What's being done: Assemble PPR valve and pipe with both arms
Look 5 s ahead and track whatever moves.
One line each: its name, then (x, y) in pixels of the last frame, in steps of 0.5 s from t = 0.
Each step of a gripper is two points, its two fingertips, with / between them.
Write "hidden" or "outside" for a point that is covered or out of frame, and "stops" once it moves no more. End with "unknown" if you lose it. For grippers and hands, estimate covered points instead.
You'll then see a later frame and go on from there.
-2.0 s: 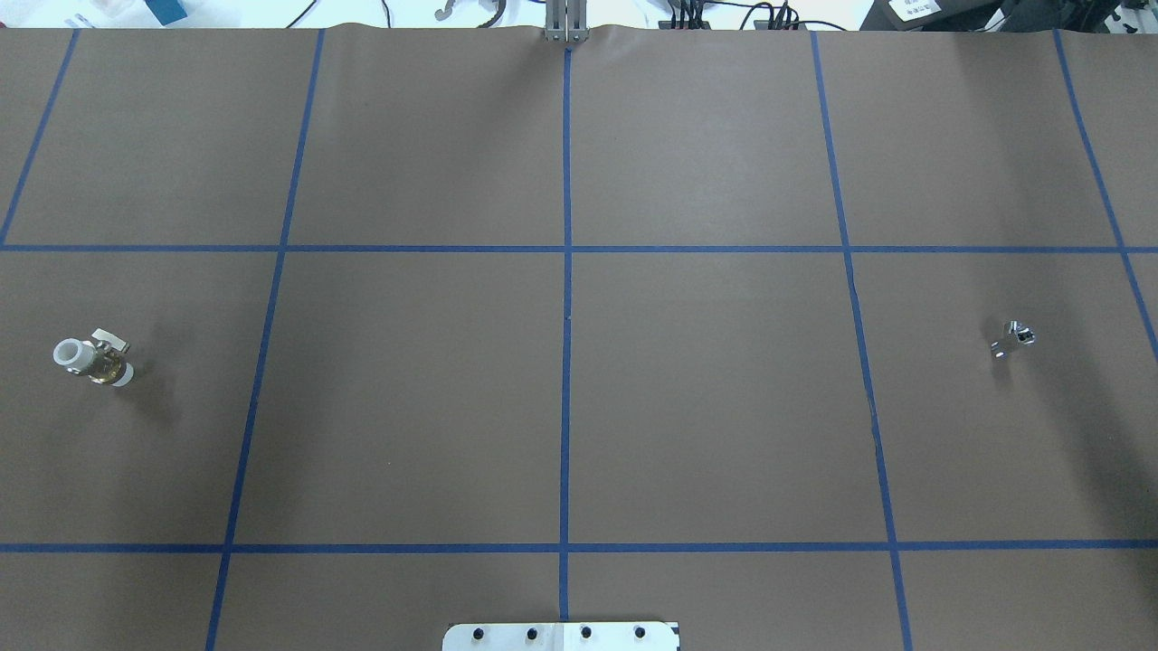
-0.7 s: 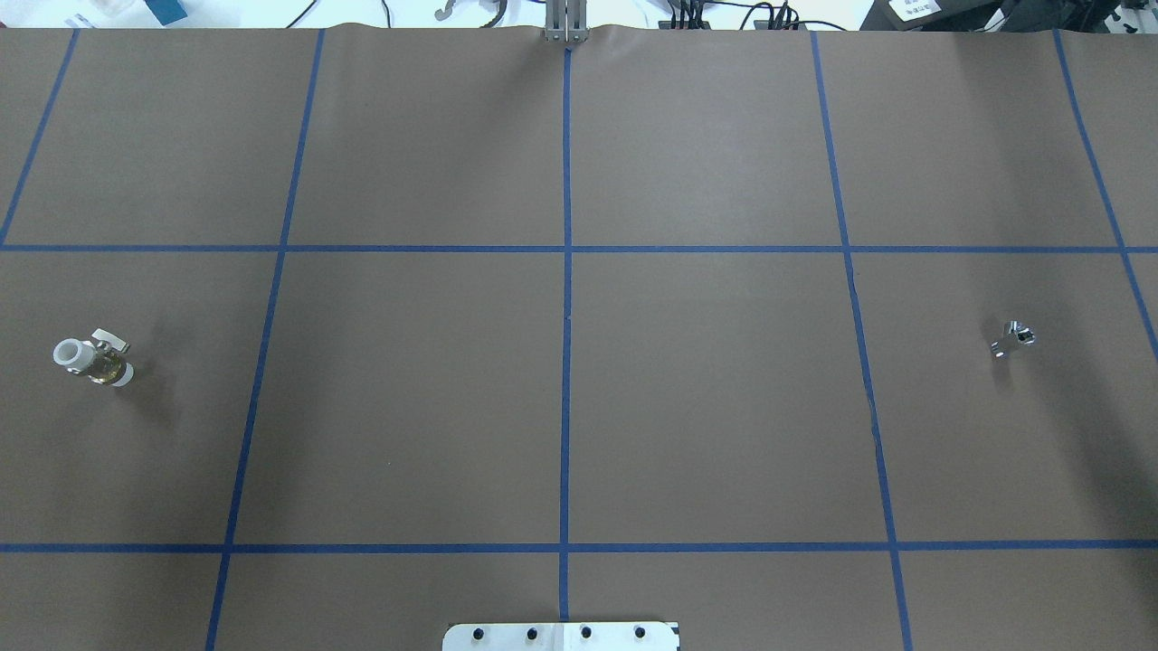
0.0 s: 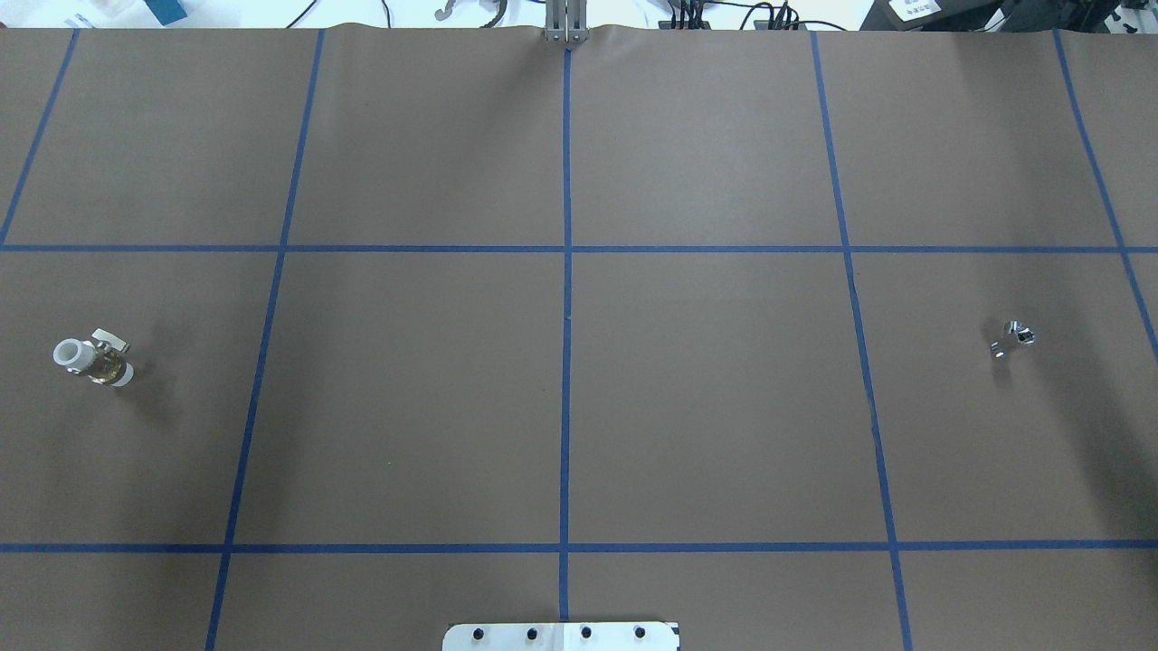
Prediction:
robot's left gripper: outside outside outside outside outside/(55, 296) (38, 317)/(106, 330) (39, 330)/(106, 343) (44, 348)/(101, 358) stops

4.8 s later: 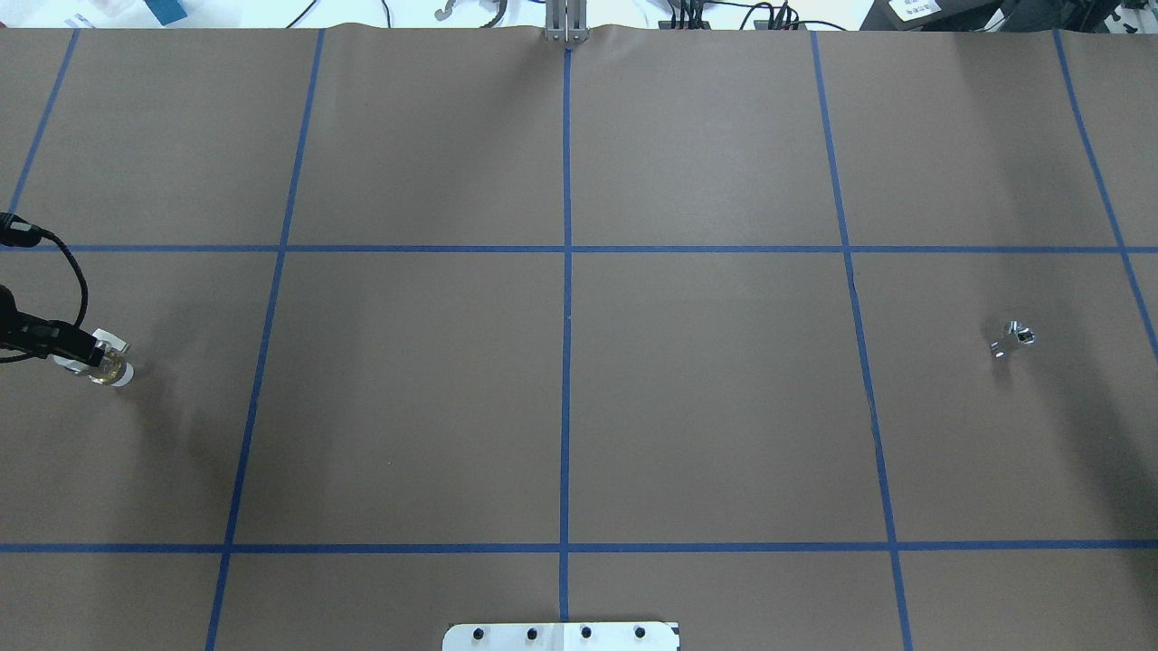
white and brass PPR valve: (96, 360) (111, 351) (126, 343) (142, 334) (307, 295) (470, 266) (538, 233) (554, 247) (563, 249) (566, 253) (568, 257)
robot's left gripper: (49, 350)/(97, 358) (55, 351)/(95, 358) (64, 355)/(90, 359) (107, 324)/(133, 324) (284, 283)/(312, 281) (455, 255)/(484, 252) (521, 227)/(548, 224) (539, 238)/(565, 235) (549, 239)/(574, 236) (552, 245)/(578, 243) (552, 248)/(578, 245)
robot's right gripper: outside outside outside outside outside (1144, 274)/outside (1103, 251)/outside (1078, 213)/(1138, 206) stops

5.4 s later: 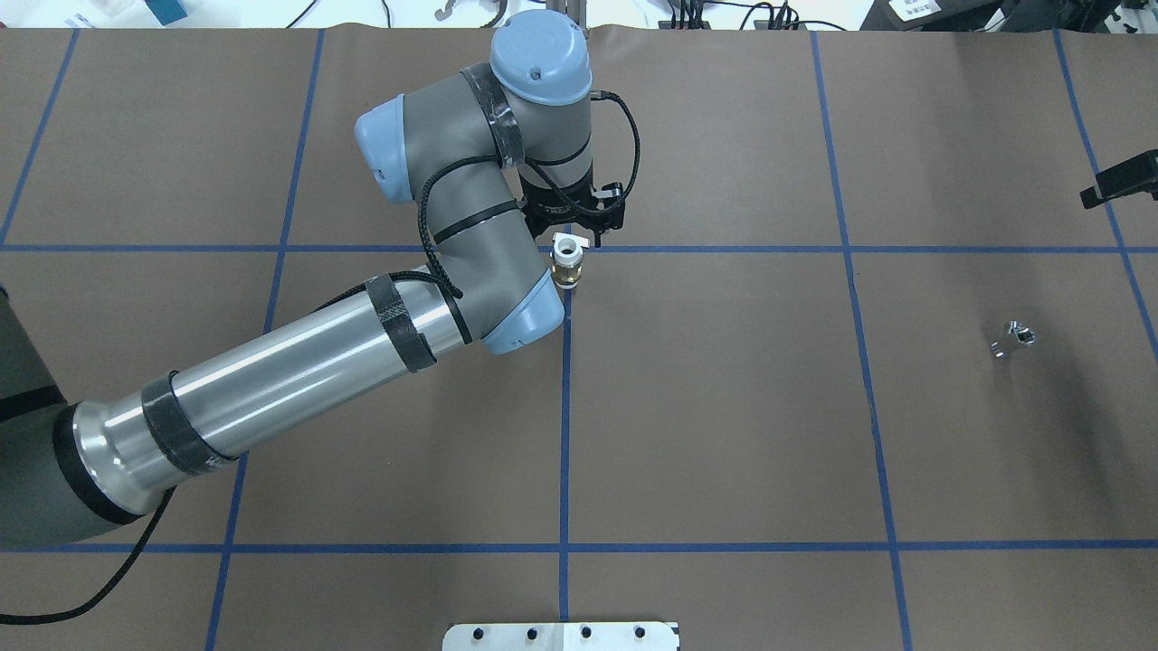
small chrome pipe fitting: (1013, 338) (1013, 338) (1013, 338) (1013, 338) (1013, 338) (1013, 338) (1013, 338) (1014, 340) (1002, 333) (936, 273) (824, 217)
robot's left gripper: (538, 247)/(592, 241) (514, 241)/(573, 234) (383, 254)/(443, 251) (355, 252)/(416, 250) (354, 251)/(415, 249) (353, 252)/(414, 250) (353, 252)/(413, 250) (353, 252)/(413, 250) (353, 251)/(413, 249) (322, 250)/(383, 249) (251, 252)/(311, 255)
robot's right gripper: (1076, 206)/(1137, 198) (1059, 216)/(1123, 212) (1030, 306)/(1097, 300) (1003, 337)/(1066, 330) (986, 330)/(1043, 323) (987, 336)/(1044, 330) (988, 340)/(1039, 334) (1002, 344)/(1021, 342) (993, 345)/(1011, 343) (925, 276)/(944, 276) (809, 198)/(830, 200)

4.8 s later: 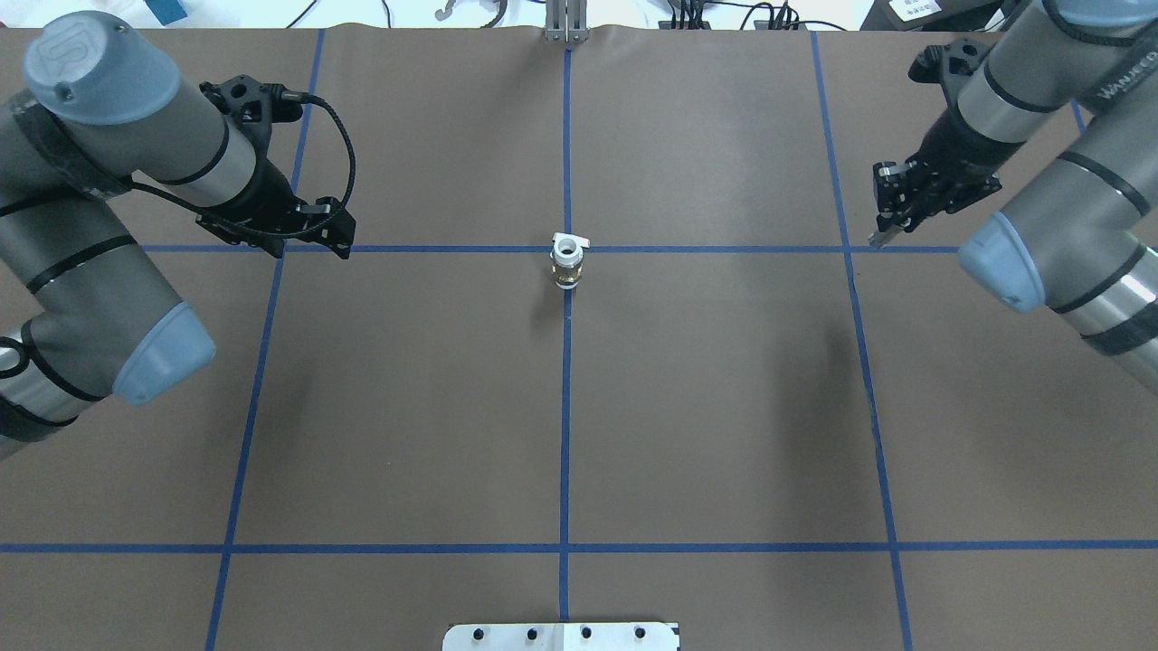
small chrome pipe fitting: (888, 226) (754, 208) (620, 189) (577, 207) (569, 216) (567, 219) stops
robot's left gripper: (283, 250)/(344, 251) (229, 254)/(289, 259) (216, 268)/(276, 273) stops
robot's right gripper: (873, 231)/(893, 231) (723, 171)/(744, 175) (598, 178)/(620, 182) (563, 213)/(585, 217) (558, 225)/(579, 228) (554, 228)/(575, 231) stops

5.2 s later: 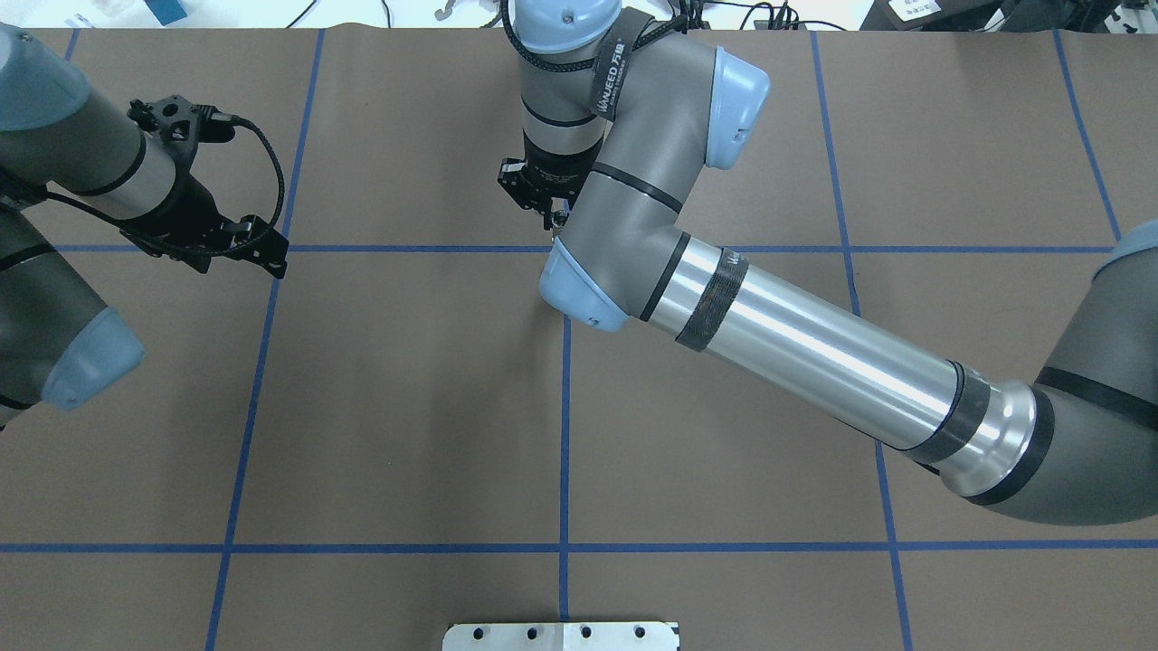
robot's right gripper: (549, 228)/(569, 232) (556, 227)/(577, 231) (556, 232)/(576, 236) (553, 232)/(574, 236) (557, 235)/(577, 238) (558, 239)/(578, 243) (557, 243)/(577, 246) (558, 244)/(578, 247) (545, 239)/(592, 247) (540, 237)/(590, 245) (552, 210)/(608, 222)

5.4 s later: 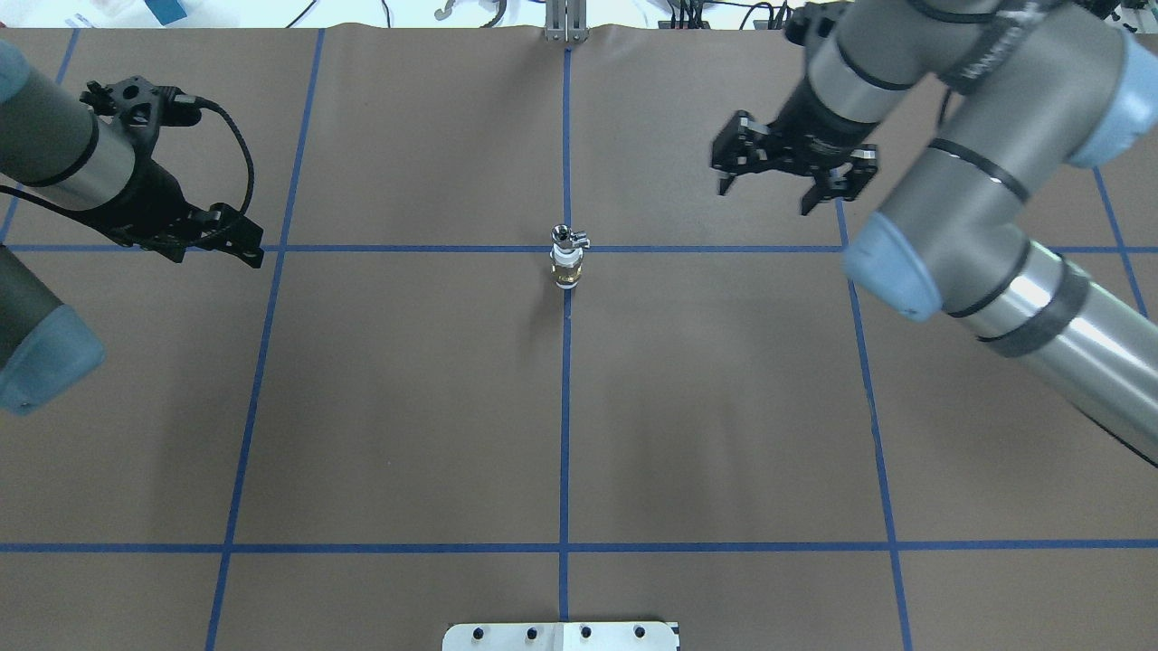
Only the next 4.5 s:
robot's left gripper: (185, 255)/(257, 260) (75, 249)/(150, 261) outside outside outside outside outside stops
robot's right gripper: (715, 194)/(789, 212) (985, 224)/(1056, 218) outside outside outside outside stops

